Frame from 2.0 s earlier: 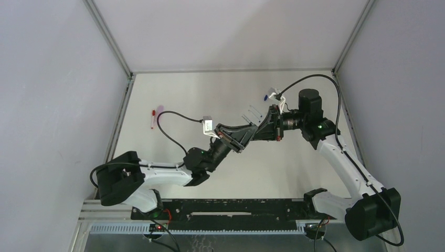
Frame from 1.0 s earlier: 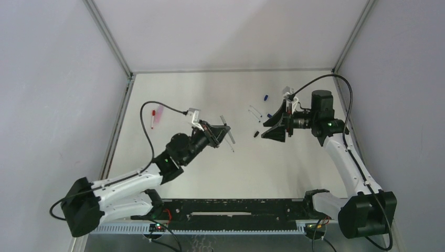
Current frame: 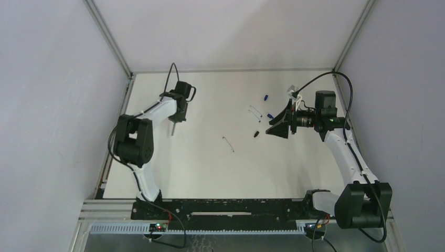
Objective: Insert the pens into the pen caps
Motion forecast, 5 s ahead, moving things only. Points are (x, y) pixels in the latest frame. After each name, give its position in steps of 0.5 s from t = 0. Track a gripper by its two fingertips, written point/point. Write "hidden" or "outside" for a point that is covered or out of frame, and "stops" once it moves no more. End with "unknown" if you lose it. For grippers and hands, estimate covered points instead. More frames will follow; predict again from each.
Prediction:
grey pen with blue-green band: (175, 125) (168, 123) (164, 122) (160, 122) hidden (160, 122) stops
robot's left gripper: (175, 121)/(176, 121) (167, 116)/(168, 116) (164, 116)/(167, 117) (173, 116)/(177, 116) (173, 115)/(188, 118) (171, 126)/(188, 131) (168, 125)/(185, 130) (164, 125)/(182, 128) (162, 123)/(179, 126) stops
robot's right gripper: (266, 131)/(270, 123) (266, 131)/(269, 123) (268, 130)/(271, 122) (270, 129)/(274, 121) (273, 134)/(277, 123) (275, 138)/(278, 124) (272, 135)/(277, 124) (262, 126)/(267, 121) (244, 141)/(248, 136) (226, 145)/(231, 141) (230, 147)/(233, 145)

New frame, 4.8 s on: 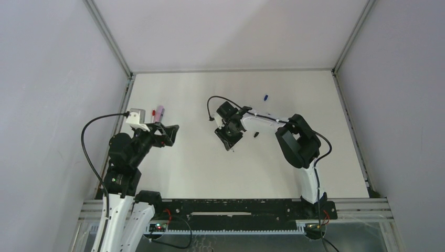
white pen with black tip: (228, 144) (236, 140) (243, 135) (251, 130) (253, 134) (252, 136) (252, 136) (246, 135) (238, 145) (238, 165) (240, 167)
robot's left gripper: (160, 123)/(178, 125) (160, 123)/(177, 125) (171, 123)/(185, 129) (211, 134)/(217, 145) (232, 127)/(238, 135) (243, 127)/(247, 134) (251, 132)/(252, 135) (252, 134)/(252, 134) (234, 138)/(234, 138) (240, 163)/(240, 163) (244, 167)/(244, 167)
robot's right gripper: (227, 149)/(232, 145) (231, 147)/(232, 145) (235, 146)/(235, 146) (252, 130)/(252, 130) (255, 138)/(255, 138) (254, 140)/(254, 140) (253, 140)/(253, 140) (254, 142)/(252, 138) (257, 147)/(255, 136) (259, 156)/(252, 142) (253, 165)/(245, 156)

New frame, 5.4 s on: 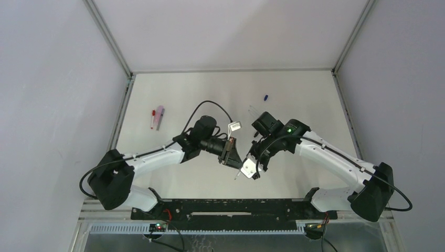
white pen with black tip: (241, 169) (245, 161) (250, 153) (252, 146) (252, 142) (251, 141) (251, 141) (251, 142) (251, 142) (253, 140) (256, 138)
robot's left gripper: (245, 168)/(245, 168) (241, 161)/(242, 163) (222, 137)/(226, 153) (231, 138)/(236, 153) (244, 132)/(247, 138) (247, 135)/(247, 135) (251, 136)/(251, 136) (251, 138)/(251, 138) (251, 136)/(251, 136) (251, 135)/(252, 135) (232, 125)/(238, 136)
robot's right gripper: (246, 165)/(244, 163) (250, 167)/(250, 167) (256, 155)/(256, 155) (254, 145)/(254, 145) (253, 144)/(253, 144) (253, 147)/(252, 142) (252, 149)/(250, 142) (251, 148)/(250, 145) (248, 153)/(247, 148) (248, 150)/(248, 150) (252, 146)/(252, 145)

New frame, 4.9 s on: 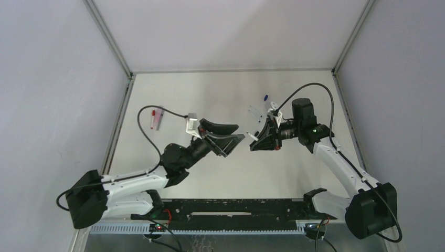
white pen with black tip: (255, 139) (262, 131) (269, 124) (276, 117) (279, 116) stops
black pen cap: (257, 134) (257, 134) (257, 134) (257, 134) (257, 134) (257, 134) (257, 134) (257, 134) (255, 134) (242, 143) (231, 151)
robot's left gripper: (237, 126)/(242, 134) (219, 127)/(228, 136) (223, 139)/(234, 141) (236, 139)/(248, 140) (250, 134)/(257, 136) (255, 132)/(259, 133) (257, 131)/(260, 132) (257, 130)/(260, 131) (255, 130)/(257, 131) (249, 134)/(251, 135) (229, 151)/(230, 152)
robot's right gripper: (251, 147)/(251, 147) (260, 137)/(260, 136) (267, 129)/(267, 128) (271, 126)/(272, 125) (274, 125)/(275, 124) stops

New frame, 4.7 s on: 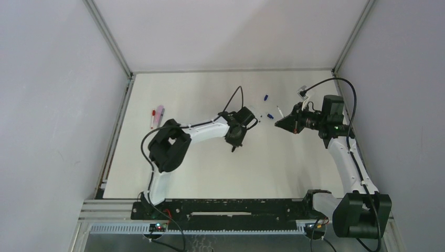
white pen with black tip: (282, 114) (281, 114) (281, 114) (281, 114) (277, 118) (264, 126) (261, 138) (256, 137) (251, 135) stops
black pen cap: (234, 148) (228, 154) (225, 157) (224, 157) (228, 143) (225, 141) (225, 133) (232, 127) (239, 123) stops
robot's left gripper: (235, 145)/(237, 145) (227, 152)/(229, 153) (224, 154)/(228, 155) (226, 155)/(226, 155) (230, 138)/(230, 138) (224, 138)/(224, 138) (222, 130)/(222, 130) (233, 121)/(233, 121) (236, 119)/(236, 119) stops
robot's right gripper: (277, 123)/(277, 123) (276, 123)/(277, 123) (276, 124)/(277, 123) (276, 124)/(277, 124) (272, 128)/(272, 127) (259, 135)/(259, 134) (255, 147)/(255, 146) (249, 149)/(249, 148) (247, 146)/(247, 145) stops

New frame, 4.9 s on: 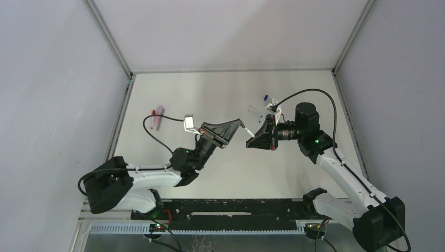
white pen with black tip: (251, 134) (252, 133) (253, 132) (253, 134) (259, 132) (260, 138) (257, 140) stops
black pen cap: (242, 124) (243, 123) (245, 123) (246, 126) (253, 124) (254, 131) (250, 132) stops
robot's left gripper: (238, 121)/(238, 121) (239, 121)/(239, 121) (242, 119)/(242, 119) (243, 123)/(243, 123) (251, 123)/(251, 123) (252, 129)/(253, 129) (241, 149)/(244, 154) (244, 143)/(251, 152) (253, 139)/(258, 144) (258, 138)/(258, 138) (258, 138)/(258, 138)
robot's right gripper: (246, 145)/(247, 144) (246, 144)/(247, 143) (248, 142)/(248, 141) (249, 143)/(249, 142) (252, 143)/(252, 142) (254, 148)/(254, 147) (253, 149)/(253, 148) (253, 152)/(253, 151) stops

